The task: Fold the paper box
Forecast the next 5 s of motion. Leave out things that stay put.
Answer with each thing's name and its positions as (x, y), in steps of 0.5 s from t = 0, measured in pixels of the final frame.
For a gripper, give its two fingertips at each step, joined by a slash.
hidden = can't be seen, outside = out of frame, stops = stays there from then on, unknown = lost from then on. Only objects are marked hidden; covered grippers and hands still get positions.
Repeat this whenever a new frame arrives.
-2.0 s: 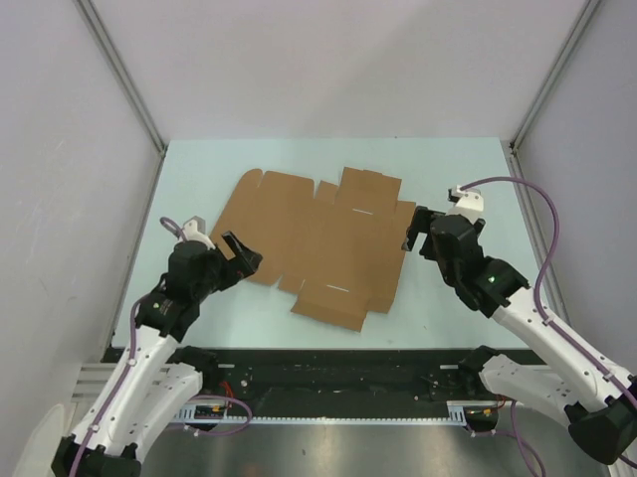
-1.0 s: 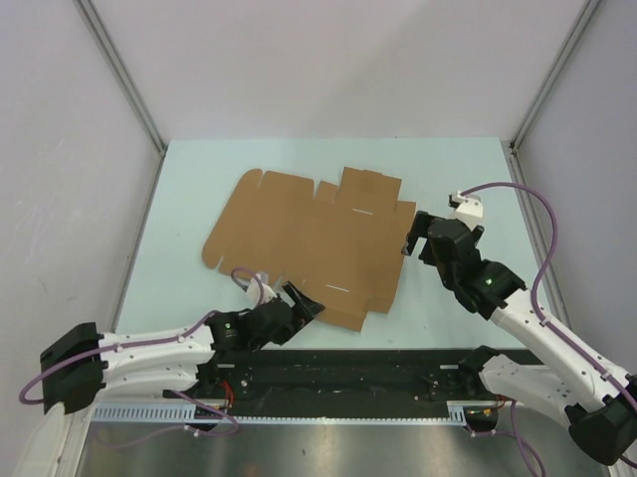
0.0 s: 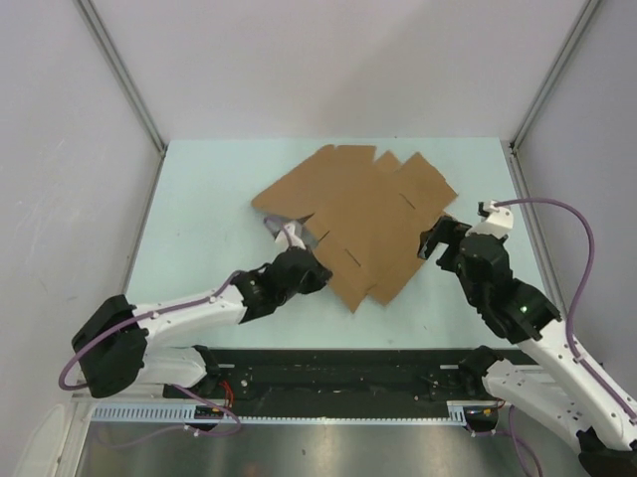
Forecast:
flat brown cardboard box: (361, 220) (375, 199) (355, 212) (342, 221) (341, 220) (340, 215) (346, 207) (340, 225) (304, 254) stops
robot's left gripper: (330, 273)/(330, 273) (296, 215)/(296, 215) (230, 210)/(265, 207) (246, 259)/(273, 248) (244, 263)/(271, 251) (246, 264)/(273, 253) (241, 261)/(267, 250) (262, 283)/(284, 269) (262, 304)/(281, 289) (261, 335)/(285, 318) (258, 329)/(280, 311)
robot's right gripper: (424, 233)/(460, 243) (440, 224)/(476, 233) (436, 230)/(474, 241) (427, 219)/(458, 231) (418, 212)/(446, 220) (411, 221)/(411, 221) (427, 210)/(427, 210) (398, 267)/(398, 267) (379, 270)/(402, 285) (386, 271)/(413, 282) (355, 280)/(368, 283)

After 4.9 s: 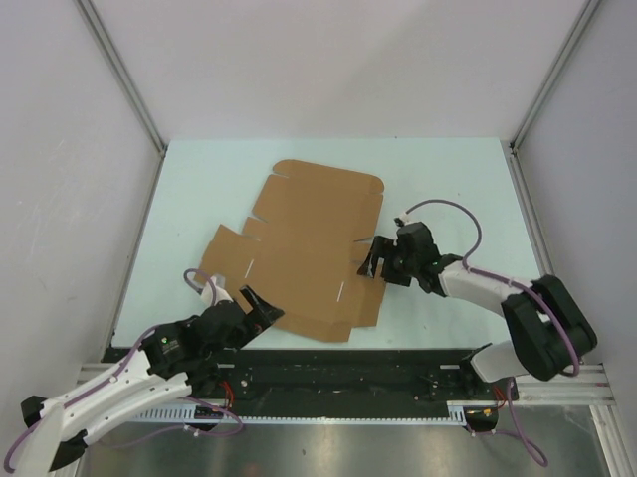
flat brown cardboard box: (304, 254) (301, 251) (362, 208) (360, 231) (361, 231) (366, 230) (384, 213) (395, 226) (382, 250) (363, 257) (363, 258)
robot's left gripper: (258, 329)/(281, 312) (255, 322)/(278, 305) (265, 291)/(287, 277) (297, 300)/(319, 285) (306, 288)/(320, 272) (318, 263)/(318, 263) (331, 195)/(331, 195) (327, 222)/(327, 222) (315, 199)/(315, 199) (271, 176)/(296, 167) (247, 259)/(267, 239)
robot's right gripper: (359, 272)/(381, 277) (364, 271)/(364, 271) (397, 240)/(397, 240) (393, 263)/(409, 279) (405, 270)/(427, 283) (417, 257)/(442, 265) (448, 211)/(477, 216) (457, 212)/(487, 216) (472, 210)/(505, 215) (453, 209)/(487, 214) (434, 212)/(466, 216)

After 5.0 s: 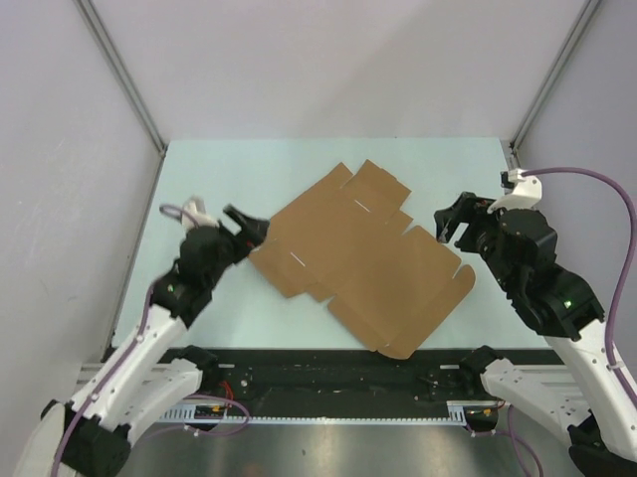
flat brown cardboard box: (363, 258) (363, 258) (363, 258) (366, 266) (347, 278) (338, 282) stops
robot's left gripper: (243, 240)/(265, 221) (256, 293)/(272, 268) (269, 264)/(271, 262) (288, 206)/(288, 206) (284, 210)/(285, 210) (256, 185)/(276, 180) (282, 191)/(287, 189) (285, 171)/(291, 168) (288, 189)/(288, 189) (300, 185)/(300, 185) (302, 197)/(314, 193)
robot's right gripper: (437, 212)/(469, 216) (427, 215)/(458, 219) (434, 215)/(465, 219) (427, 219)/(459, 223) (415, 231)/(446, 234) (370, 233)/(376, 233) (360, 238)/(360, 238) stops

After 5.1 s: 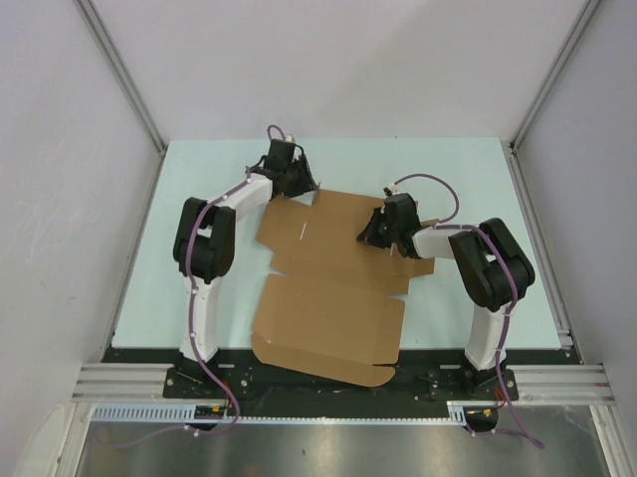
robot's left gripper: (304, 192)/(317, 188) (313, 190)/(324, 187) (326, 189)/(333, 188) (306, 196)/(325, 194) (260, 269)/(287, 264) (267, 270)/(281, 264) (275, 264)/(282, 261) (298, 261)/(298, 261) (315, 274)/(315, 274) (296, 239)/(325, 245) (247, 230)/(270, 220)

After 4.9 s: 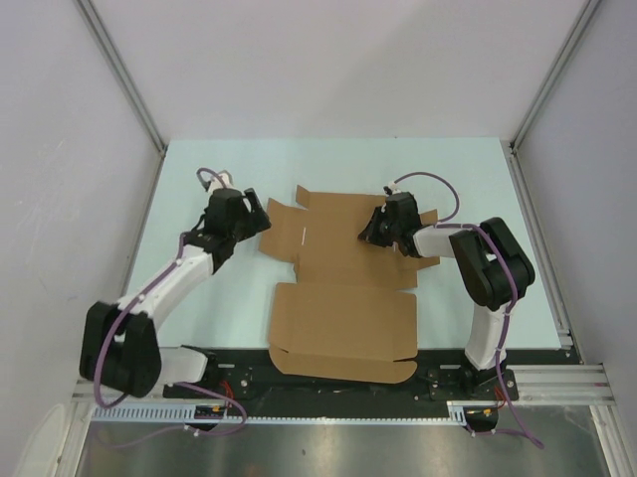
robot's left gripper: (241, 226)/(266, 216) (259, 226)/(276, 220) (264, 225)/(264, 225) (286, 225)/(286, 225) (299, 229)/(299, 229) (296, 231)/(307, 231) (282, 204)/(301, 203) (264, 225)/(290, 220) (296, 261)/(316, 258) (298, 279)/(317, 275) (306, 249)/(326, 245)
robot's right gripper: (360, 237)/(360, 237) (361, 237)/(361, 237) (361, 237)/(361, 237) (361, 237)/(361, 237) (361, 237)/(361, 237) (360, 237)/(360, 237) (365, 230)/(375, 232) (392, 186)/(420, 195) (402, 199)/(428, 207) (401, 209)/(406, 210) (422, 219)/(422, 219)

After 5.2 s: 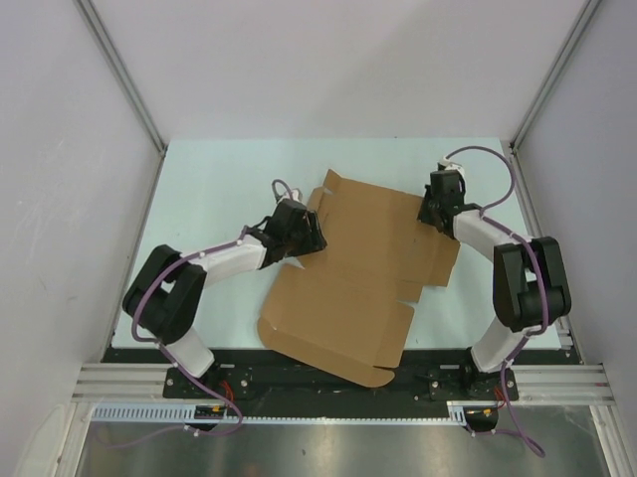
robot's left gripper: (306, 248)/(325, 244) (319, 278)/(336, 274) (326, 274)/(341, 270) stops
robot's right gripper: (424, 214)/(424, 214) (421, 211)/(421, 211) (423, 200)/(444, 200) (379, 175)/(402, 172) (369, 187)/(386, 184) (371, 190)/(388, 188) (365, 191)/(374, 189) (368, 193)/(370, 192) (362, 202)/(367, 200) stops

